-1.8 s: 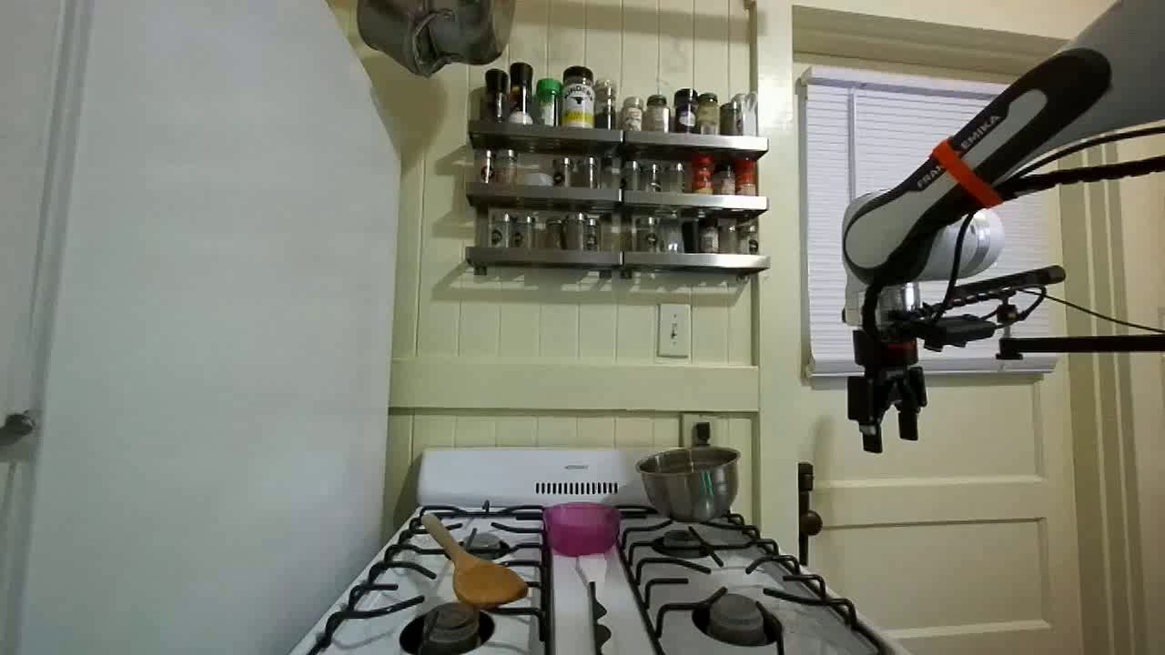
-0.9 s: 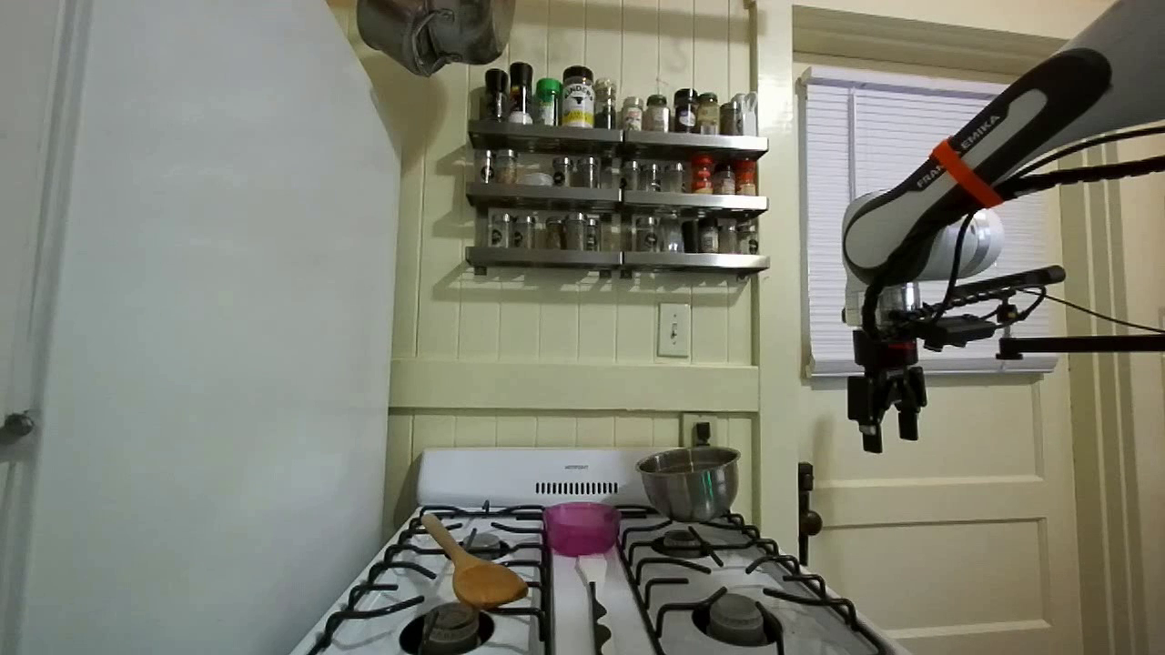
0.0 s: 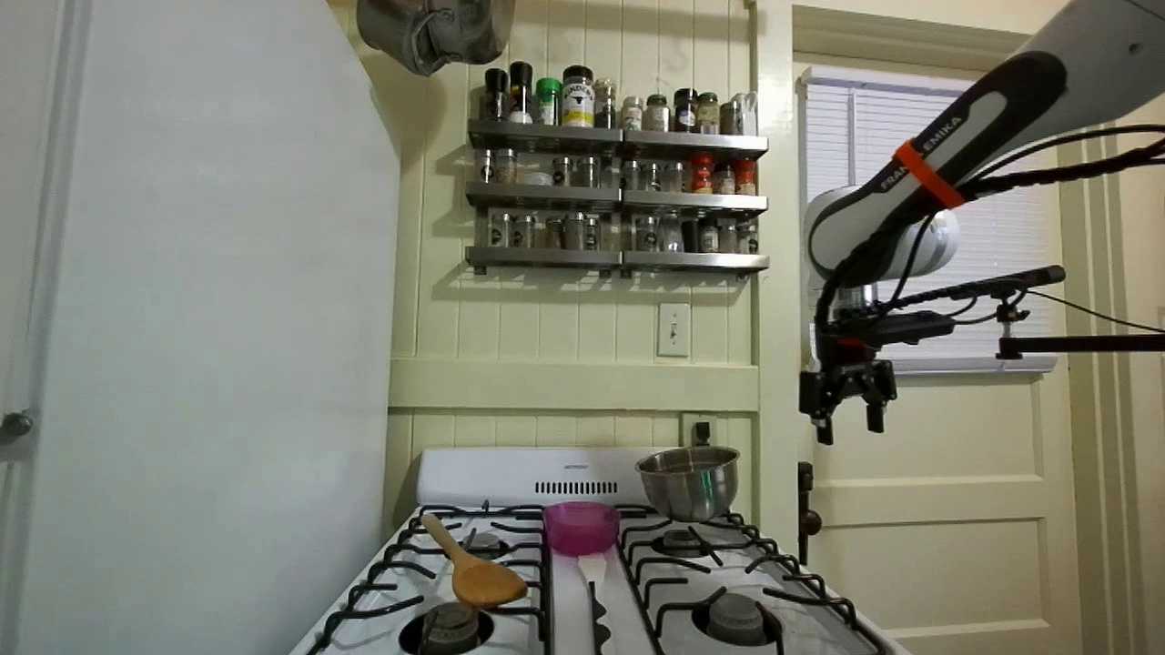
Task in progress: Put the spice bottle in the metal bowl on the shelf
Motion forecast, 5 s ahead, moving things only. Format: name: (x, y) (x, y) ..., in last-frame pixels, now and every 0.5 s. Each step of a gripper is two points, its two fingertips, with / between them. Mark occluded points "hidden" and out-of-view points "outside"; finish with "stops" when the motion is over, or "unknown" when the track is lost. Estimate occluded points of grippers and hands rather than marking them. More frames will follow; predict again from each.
gripper: (874, 432)/(829, 444) (779, 425)/(723, 433) (736, 432)/(685, 433) (732, 434)/(682, 434) (734, 435)/(684, 434) (729, 448)/(684, 443) (723, 469)/(683, 462) (730, 481)/(693, 474) (727, 488)/(697, 482) stops

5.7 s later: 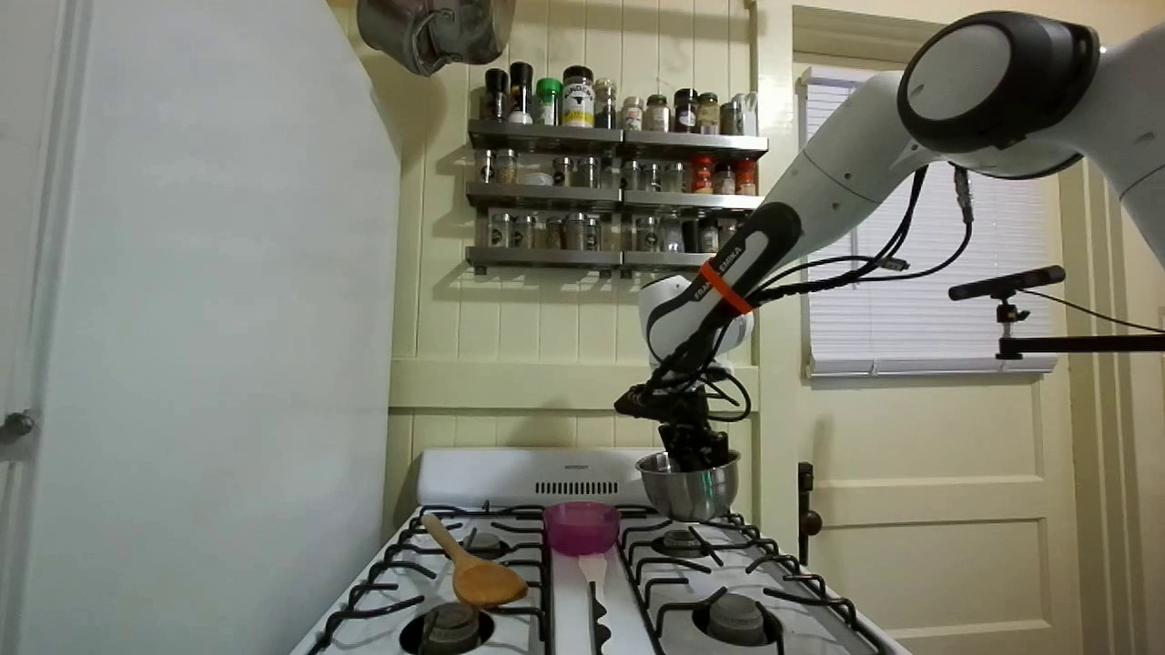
glass spice bottle: hidden hidden hidden hidden hidden hidden (694, 462) (694, 458) (686, 425) (671, 369) (650, 315)
gripper: (715, 489)/(691, 481) (713, 494)/(687, 486) (716, 502)/(688, 494) (718, 510)/(685, 500) (715, 514)/(685, 505) (708, 513)/(686, 507) (712, 494)/(689, 491) (717, 478)/(694, 477) (713, 440)/(689, 440) (692, 368)/(667, 371) (665, 307)/(642, 313)

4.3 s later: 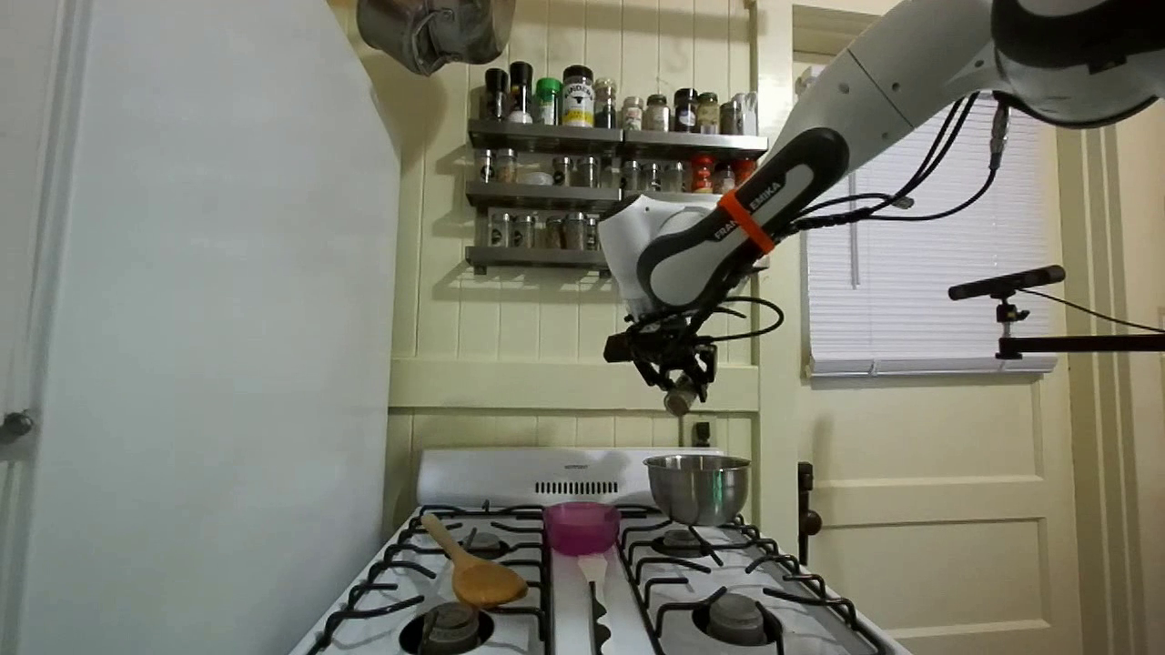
glass spice bottle: (681, 395) (660, 340) hidden hidden hidden hidden hidden hidden hidden hidden hidden
gripper: (703, 398)/(678, 399) (676, 336)/(651, 341) (655, 271)/(632, 279) (644, 238)/(622, 247) (640, 238)/(618, 247) (637, 222)/(616, 230) (630, 224)/(610, 231) (624, 225)/(603, 232) (620, 225)/(599, 230) (615, 223)/(594, 227) (610, 223)/(589, 228)

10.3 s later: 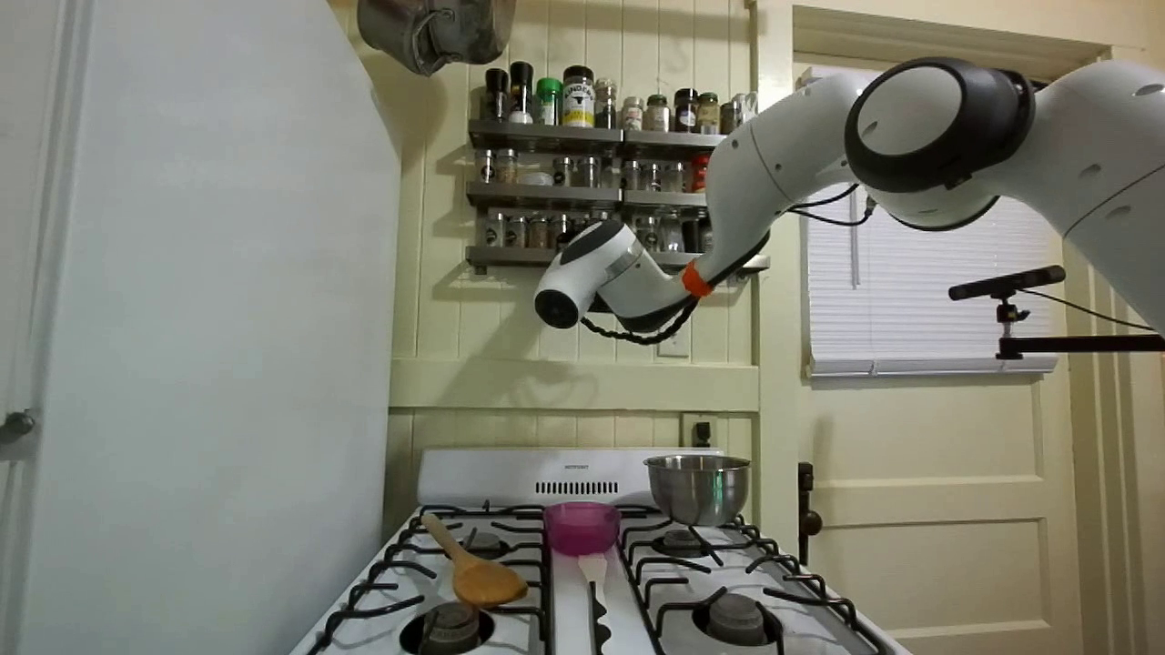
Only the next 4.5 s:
gripper: (610, 228)/(588, 227) (617, 224)/(576, 226) (616, 223)/(575, 227) (612, 216)/(570, 221) (604, 224)/(583, 225) (598, 227)/(598, 227) (594, 230)/(594, 230) (555, 220)/(549, 219) (551, 212)/(515, 200) (589, 184)/(534, 162)

